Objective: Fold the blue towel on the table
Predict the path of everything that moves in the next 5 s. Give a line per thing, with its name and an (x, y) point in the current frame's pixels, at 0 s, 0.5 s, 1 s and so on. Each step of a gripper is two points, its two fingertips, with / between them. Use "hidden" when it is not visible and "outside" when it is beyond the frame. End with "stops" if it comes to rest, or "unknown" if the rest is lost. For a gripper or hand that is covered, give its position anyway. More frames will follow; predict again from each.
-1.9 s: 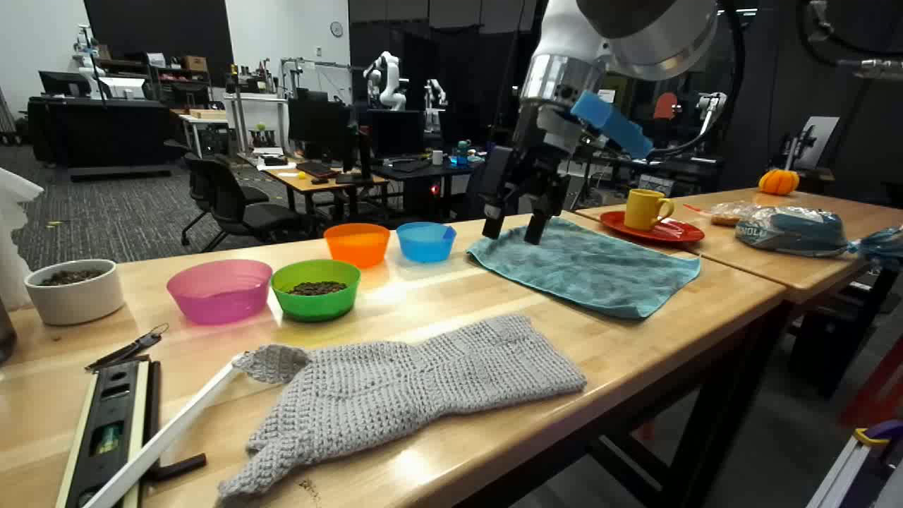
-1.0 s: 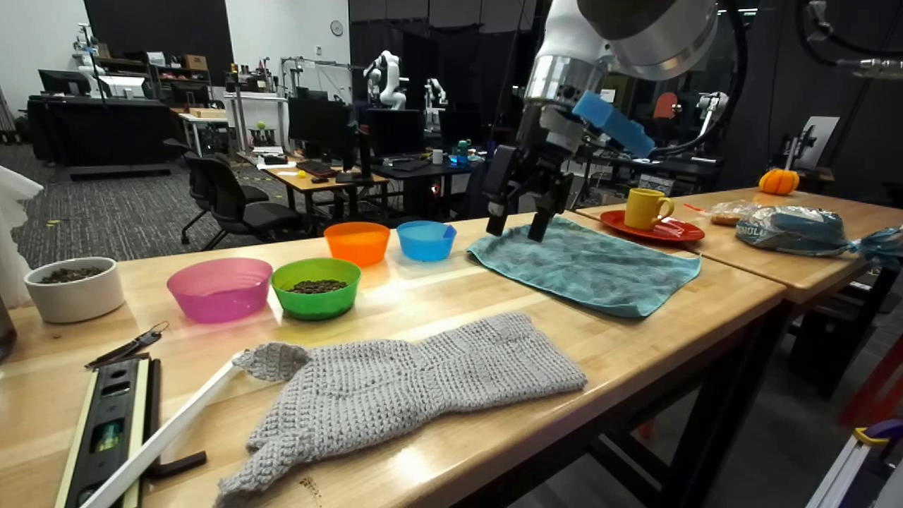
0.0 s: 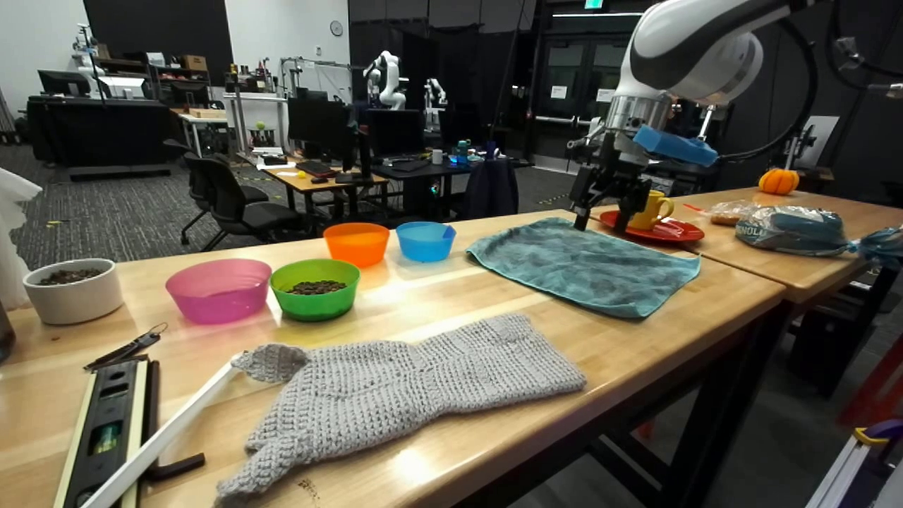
gripper: (616, 237)/(580, 233) (675, 246)/(636, 241) (715, 247)/(671, 242) (732, 246)/(685, 240) (733, 246)/(685, 240) (732, 246)/(685, 241) (729, 252)/(683, 247) (722, 259)/(678, 253) (720, 260)/(677, 253) (705, 263)/(685, 259) (696, 261)/(695, 261)

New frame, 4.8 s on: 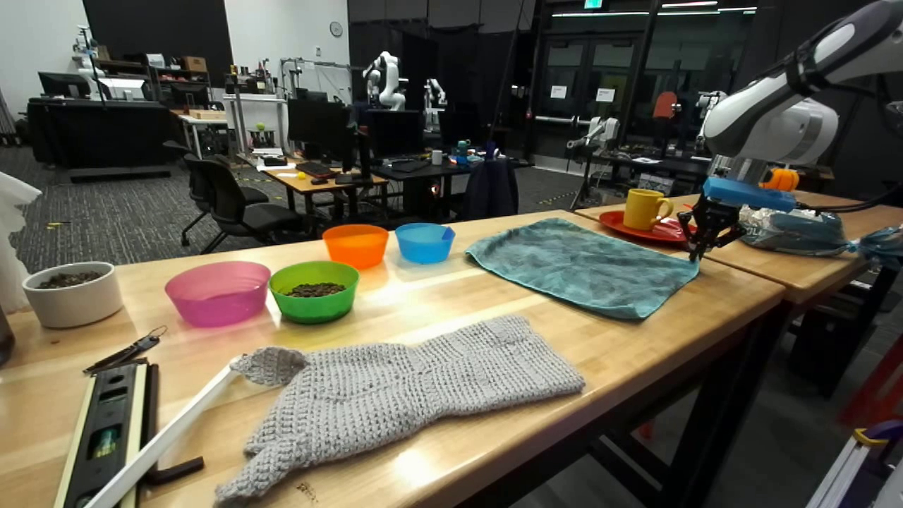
blue towel: (587, 265) (600, 267) (619, 267) (636, 268) (623, 267) (613, 269) stops
gripper: (696, 262)/(691, 261) (711, 258)/(710, 258) (747, 240)/(746, 240) (694, 219)/(694, 218) (627, 211)/(626, 211) (579, 214)/(576, 213) (620, 235)/(594, 229) (712, 253)/(669, 245) (733, 289)/(703, 284) (717, 308)/(698, 308) (711, 309)/(695, 315)

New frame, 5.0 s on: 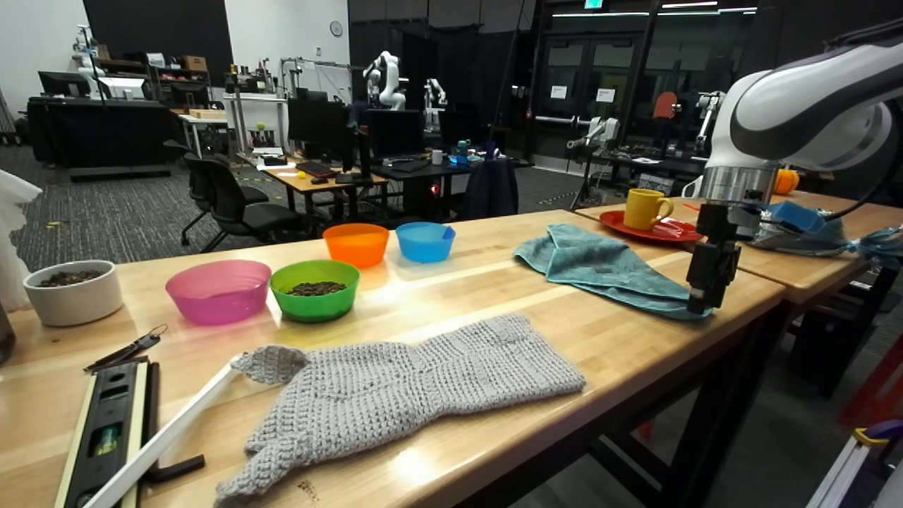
blue towel: (611, 272) (611, 272) (611, 272) (611, 272) (609, 270) (600, 264) (586, 257) (577, 253) stops
gripper: (711, 309)/(695, 315) (707, 306)/(691, 314) (703, 309)/(690, 316) (694, 313)/(690, 315) (681, 301)/(681, 301) (642, 258)/(642, 258) (585, 225)/(585, 226) (557, 216)/(557, 216) (541, 214)/(541, 214) (539, 218)/(533, 218) (565, 217)/(539, 219)

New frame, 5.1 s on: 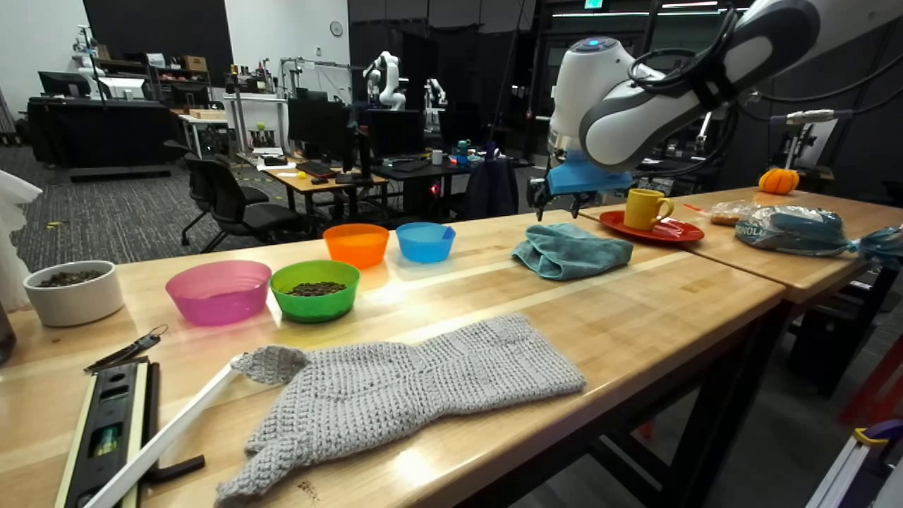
gripper: (572, 216)/(540, 219) (582, 213)/(543, 217) (583, 212)/(544, 216) (584, 214)/(546, 218) (589, 207)/(552, 212) (593, 206)/(557, 210) (591, 217)/(554, 217) (585, 212)/(549, 211) (585, 211)/(549, 211) (585, 214)/(550, 214) (586, 217)/(551, 218)

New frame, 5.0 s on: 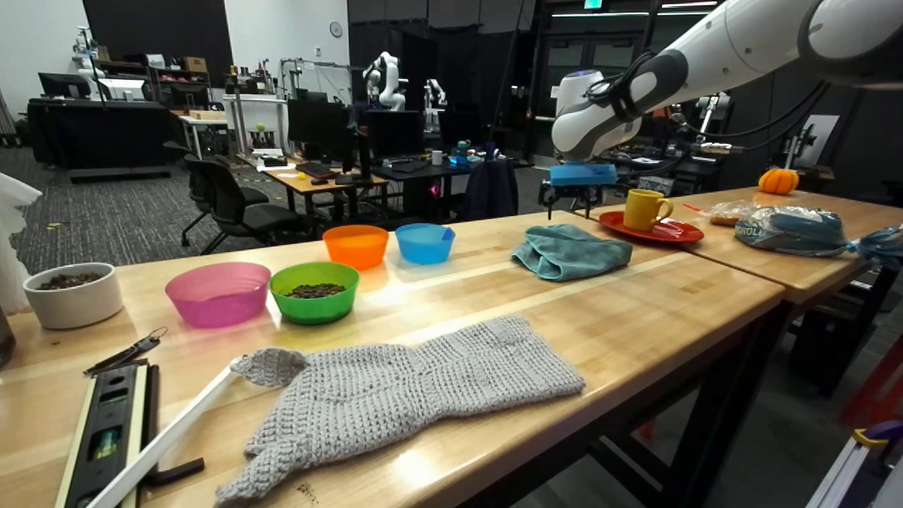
gripper: (586, 217)/(551, 218) (580, 223)/(546, 223) (570, 226)/(554, 227) (563, 224)/(562, 224) (562, 209)/(561, 209) (566, 202)/(565, 202) (573, 216)/(572, 216) (572, 234)/(571, 234) (578, 254)/(571, 255) (596, 263)/(565, 266) (602, 228)/(558, 233)

